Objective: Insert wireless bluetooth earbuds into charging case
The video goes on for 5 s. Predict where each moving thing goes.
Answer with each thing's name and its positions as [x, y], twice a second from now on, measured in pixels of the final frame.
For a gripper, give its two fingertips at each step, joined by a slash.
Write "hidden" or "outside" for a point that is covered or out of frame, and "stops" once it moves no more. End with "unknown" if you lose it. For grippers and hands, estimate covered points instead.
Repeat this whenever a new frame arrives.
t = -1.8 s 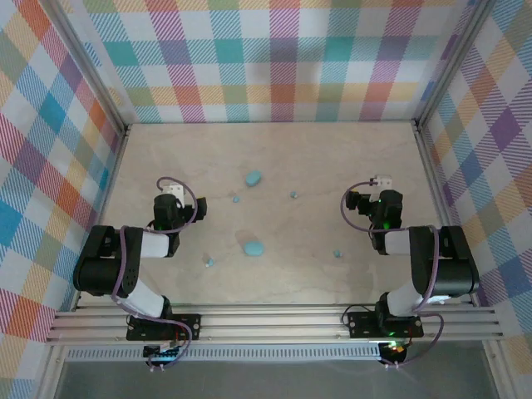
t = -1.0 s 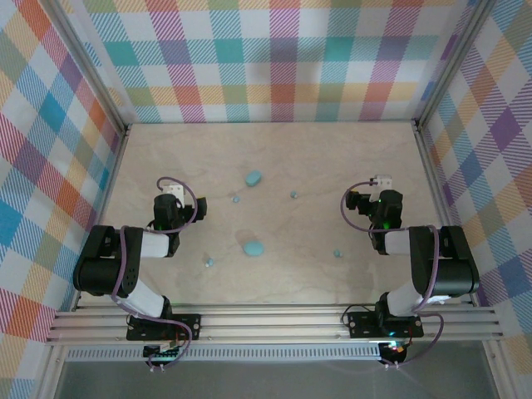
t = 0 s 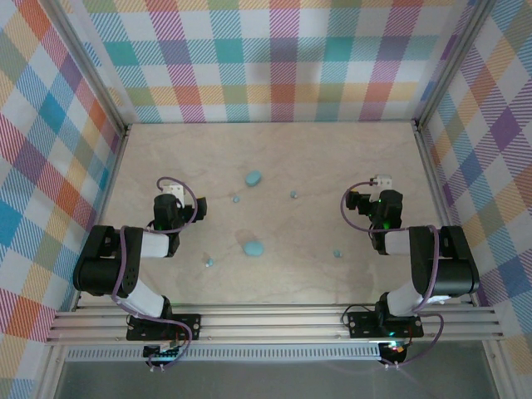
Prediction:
light blue charging case: [254, 249] [254, 249] [254, 249] [254, 249] [254, 249] [254, 249] [259, 235] [264, 222] stops
robot's left gripper: [172, 199]/[199, 200] [168, 184]/[196, 184] [184, 211]/[210, 208] [204, 240]/[228, 235] [203, 239]/[227, 233] [195, 239]/[223, 235] [192, 231]/[219, 232] [215, 219]/[234, 232] [248, 207]/[255, 230] [262, 212]/[264, 235] [265, 212]/[267, 230]
robot's right gripper: [357, 188]/[386, 189] [346, 176]/[374, 173] [265, 215]/[278, 189] [252, 253]/[255, 224] [254, 255]/[256, 229] [256, 252]/[256, 238] [256, 248]/[257, 237] [265, 223]/[267, 212] [272, 221]/[273, 208] [273, 223]/[273, 211] [272, 225]/[272, 213]

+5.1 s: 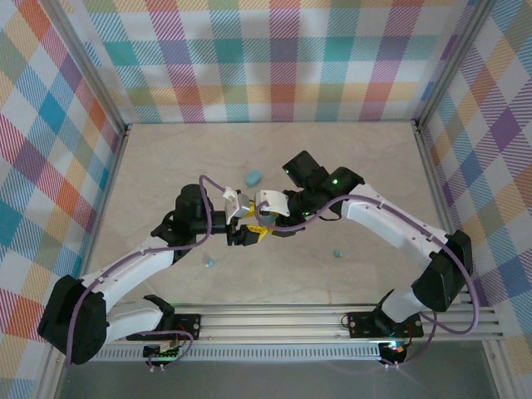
light blue charging case: [268, 220] [268, 221] [267, 225] [266, 227] [265, 226] [265, 225] [265, 225] [262, 222] [259, 210] [262, 200] [262, 203]
robot's left gripper: [264, 212]/[268, 230] [264, 212]/[268, 229] [258, 216]/[262, 235] [260, 218]/[263, 238] [262, 218]/[265, 237] [264, 219]/[266, 235] [264, 222]/[265, 233] [259, 221]/[261, 230] [252, 211]/[255, 219] [258, 197]/[261, 204] [256, 203]/[259, 210]
robot's right gripper: [272, 227]/[271, 214] [271, 225]/[270, 212] [271, 230]/[270, 218] [270, 232]/[268, 219] [269, 231]/[268, 218] [269, 230]/[267, 217] [269, 229]/[268, 217] [273, 217]/[280, 189] [262, 212]/[270, 191] [267, 210]/[275, 189] [266, 204]/[273, 188]

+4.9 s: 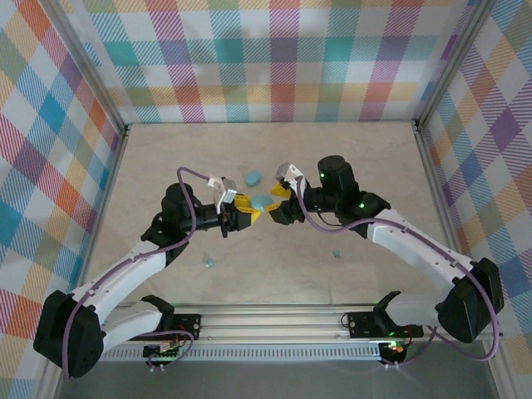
light blue charging case: [262, 203] [262, 203] [261, 203] [260, 203] [258, 200] [255, 197] [254, 199] [253, 201] stops
robot's left gripper: [256, 203]/[259, 210] [256, 203]/[259, 210] [255, 202]/[259, 209] [256, 210]/[259, 217] [254, 205]/[257, 212] [250, 203]/[254, 209] [250, 205]/[254, 210] [248, 207]/[252, 212] stops
robot's right gripper: [267, 204]/[274, 188] [266, 204]/[273, 187] [266, 201]/[273, 185] [266, 189]/[275, 174] [268, 195]/[278, 180] [281, 201]/[294, 187] [319, 215]/[333, 209] [335, 234]/[342, 230] [332, 251]/[340, 247] [334, 256]/[343, 252] [337, 254]/[342, 252]

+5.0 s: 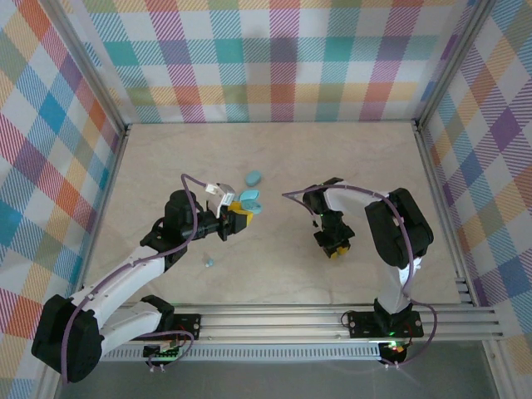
light blue earbud: [338, 254] [323, 236] [315, 231] [311, 234] [310, 234] hidden hidden hidden hidden hidden hidden
robot's right gripper: [337, 254]/[342, 251] [322, 238]/[326, 236] [313, 233]/[318, 230] [308, 223]/[318, 219] [311, 227]/[319, 223] [309, 232]/[315, 227] [311, 235]/[316, 230] [309, 235]/[315, 230] [311, 233]/[314, 230] [308, 209]/[311, 208] [280, 202]/[282, 200]

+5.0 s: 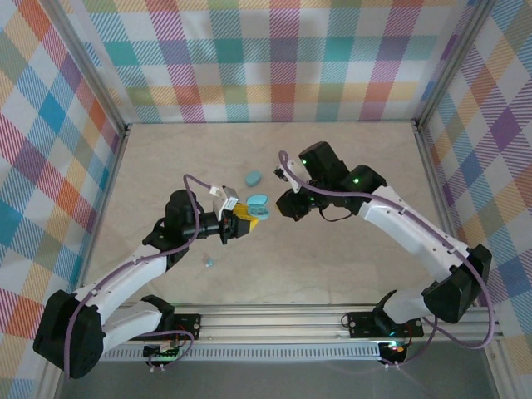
light blue charging case: [258, 207] [255, 209] [256, 210] [258, 212] [259, 212] [259, 210] [248, 208] [223, 207] [201, 207] [184, 208] [181, 208]
light blue earbud: hidden [263, 210] [261, 214] [262, 218] [263, 219] [262, 217] [252, 214] [228, 212] [206, 211] [190, 210] [187, 211]
robot's left gripper: [253, 212]/[256, 218] [251, 213]/[254, 220] [252, 214]/[255, 221] [254, 215]/[257, 223] [255, 217]/[257, 224] [255, 216]/[257, 223] [250, 210]/[253, 217] [219, 212]/[226, 216] [194, 218]/[202, 221] [179, 217]/[188, 220] [177, 218]/[185, 220]
robot's right gripper: [280, 202]/[282, 200] [266, 201]/[268, 200] [266, 208]/[267, 207] [265, 211]/[266, 210] [265, 216]/[269, 211] [265, 214]/[273, 206] [270, 199]/[276, 192] [277, 200]/[285, 200] [238, 242]/[247, 242] [208, 253]/[213, 253] [206, 255]/[213, 255]

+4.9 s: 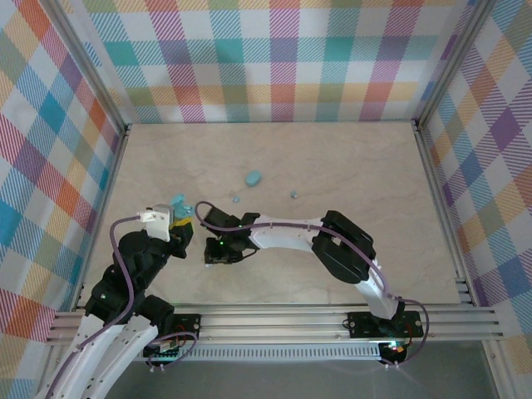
light blue charging case: [181, 208] [180, 210] [180, 212] [180, 212] [197, 210] [220, 209] [245, 205] [265, 199] [271, 197] stops
light blue earbud: [187, 210] [186, 212] [185, 214] [185, 214] [203, 213] [225, 212] [251, 209] [271, 202] [277, 201] hidden hidden
light blue earbud: [209, 263] [209, 263] [209, 263] [209, 263] hidden hidden hidden [298, 197] [289, 201] [279, 203] [273, 202]
robot's left gripper: [177, 217]/[186, 220] [176, 219]/[185, 221] [176, 222]/[185, 224] [176, 222]/[184, 225] [187, 223]/[195, 226] [216, 221]/[222, 226] [243, 214]/[248, 220] [262, 199]/[268, 206] [268, 201]/[273, 209] stops
robot's right gripper: [209, 257]/[215, 257] [207, 256]/[214, 256] [205, 258]/[212, 258] [206, 259]/[210, 258] [239, 235]/[242, 235] [292, 205]/[294, 205] [304, 195]/[307, 195] [307, 188]/[309, 189] [292, 195]/[294, 195] [280, 194]/[281, 194] [277, 194]/[279, 195]

